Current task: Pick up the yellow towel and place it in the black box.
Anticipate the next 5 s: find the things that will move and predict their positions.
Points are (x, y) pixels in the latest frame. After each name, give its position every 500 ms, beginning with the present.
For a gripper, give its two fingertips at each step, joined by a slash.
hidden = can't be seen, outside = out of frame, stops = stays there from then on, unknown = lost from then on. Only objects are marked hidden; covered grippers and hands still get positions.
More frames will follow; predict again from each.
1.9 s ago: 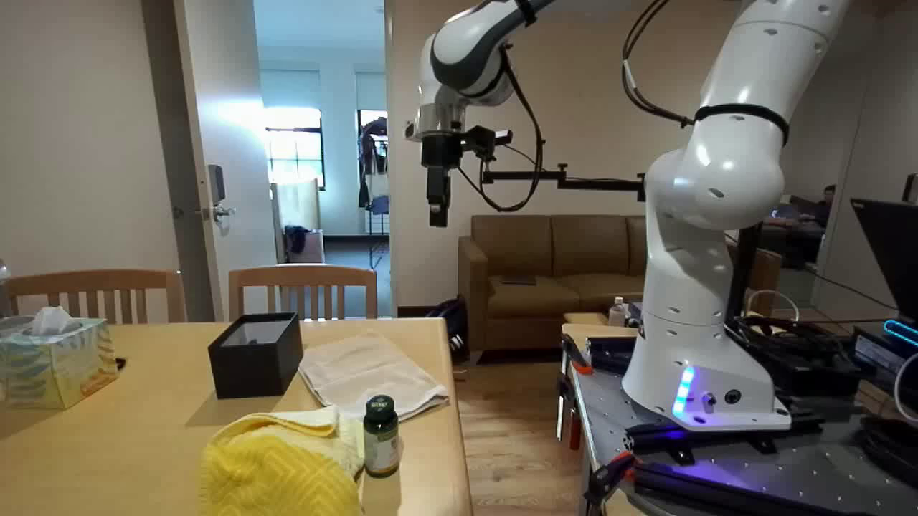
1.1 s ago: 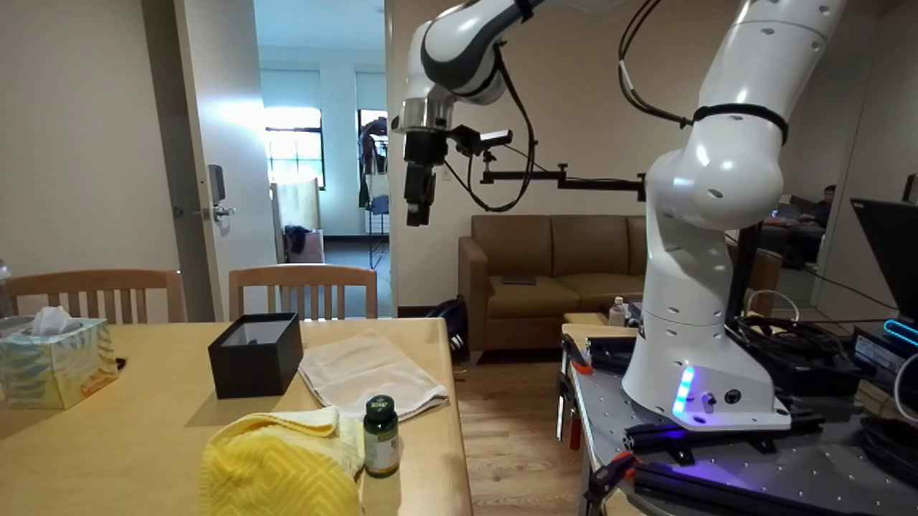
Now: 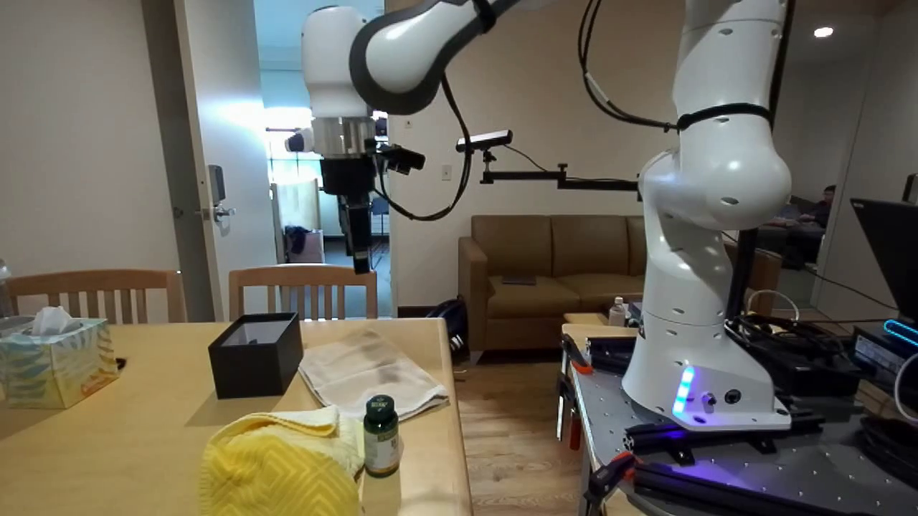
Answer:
yellow towel: (280, 472) (280, 472) (280, 472) (280, 472) (280, 472) (280, 472) (280, 472) (269, 488) (261, 498) (253, 509) (222, 461)
gripper: (354, 255)/(362, 272) (335, 277)/(350, 284) (311, 309)/(334, 312) (287, 370)/(307, 381) (285, 392)/(291, 413) (268, 398)/(267, 426) (283, 420)/(286, 452) (264, 464)/(265, 505) (240, 506)/outside outside (223, 431)/(219, 440)

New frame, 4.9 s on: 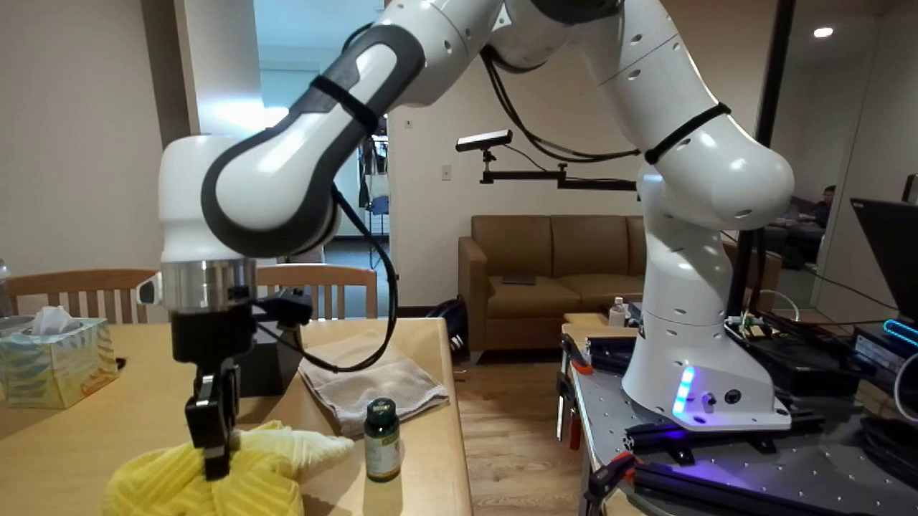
yellow towel: (218, 487) (234, 389) (238, 321) (241, 254) (242, 252) (226, 243) (226, 230) (247, 228) (267, 260) (261, 273) (255, 286)
gripper: (223, 466)/(219, 476) (242, 351)/(238, 358) (238, 266)/(233, 267) (242, 224)/(236, 221) (241, 226)/(235, 223) (236, 224)/(230, 221) (214, 197)/(205, 197) (257, 202)/(249, 206) (264, 238)/(256, 243) (269, 254)/(261, 259) (258, 270)/(248, 274)

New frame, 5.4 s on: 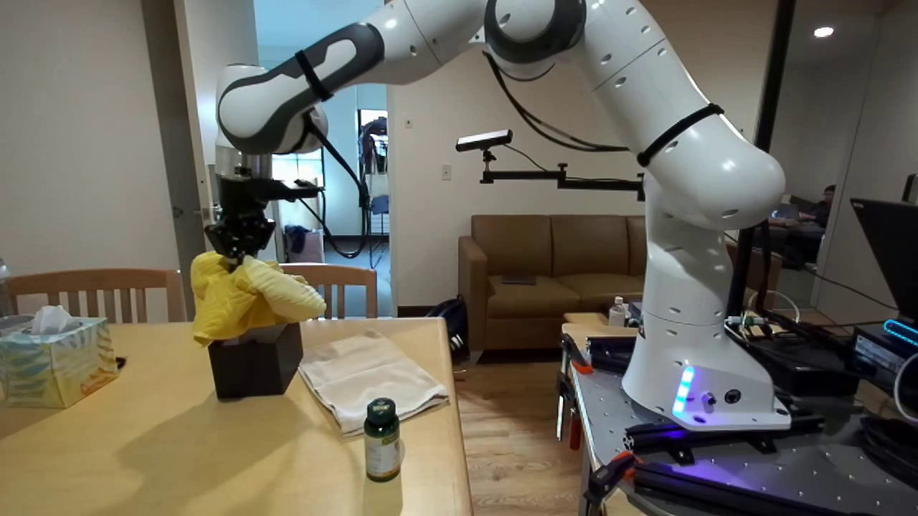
yellow towel: (250, 297) (227, 291) (209, 287) (216, 285) (235, 277) (245, 287) (250, 292) (235, 294) (247, 302) (255, 305) (248, 317)
gripper: (248, 273)/(238, 276) (228, 269)/(218, 270) (208, 260)/(199, 260) (224, 267)/(214, 267) (235, 250)/(225, 250) (247, 264)/(236, 265) (253, 269)/(242, 270) (228, 270)/(217, 270) (247, 280)/(237, 279) (256, 283)/(247, 283) (249, 301)/(240, 301)

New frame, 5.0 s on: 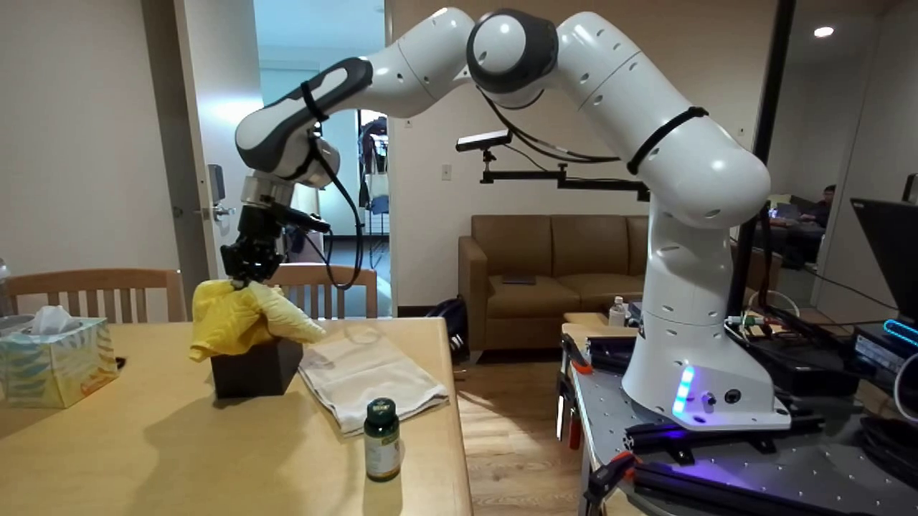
yellow towel: (248, 317) (252, 320) (256, 323) (262, 323) (268, 322) (265, 321) (260, 320) (255, 318) stops
gripper: (249, 301)/(240, 301) (252, 300)/(243, 300) (269, 314)/(260, 314) (275, 312)/(266, 315) (284, 311)/(274, 315) (283, 313)/(273, 317) (279, 315)/(269, 319) (272, 312)/(262, 315) (268, 313)/(258, 316) (269, 314)/(258, 317) (271, 324)/(261, 328)

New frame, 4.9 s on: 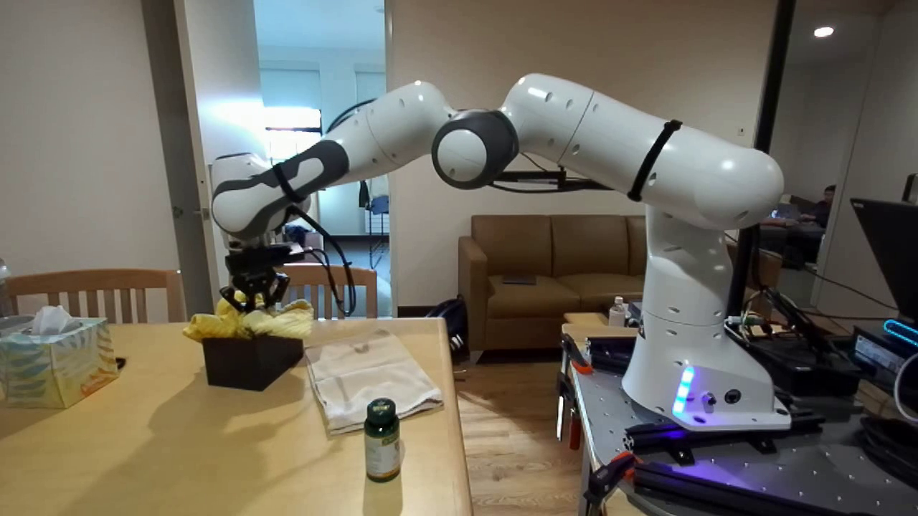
yellow towel: (250, 322) (258, 326) (264, 328) (264, 328) (263, 326) (253, 310) (245, 304) (245, 335) stops
black box: (252, 351) (260, 351) (265, 353) (265, 353) (264, 350) (254, 334) (248, 327) (248, 358) stops
gripper: (269, 321)/(258, 324) (282, 344)/(272, 347) (287, 351)/(276, 354) (286, 350)/(276, 354) (292, 346)/(267, 355) (288, 327)/(246, 339) (277, 320)/(236, 331) stops

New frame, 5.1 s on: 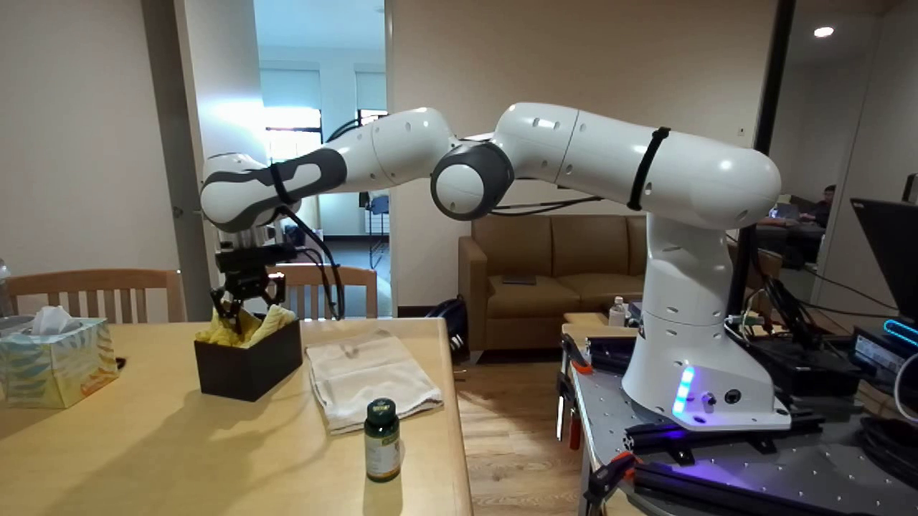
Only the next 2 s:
gripper: (273, 323)/(242, 332) (273, 323)/(242, 332) (272, 324)/(243, 333) (268, 311)/(223, 321) (249, 287)/(202, 293)

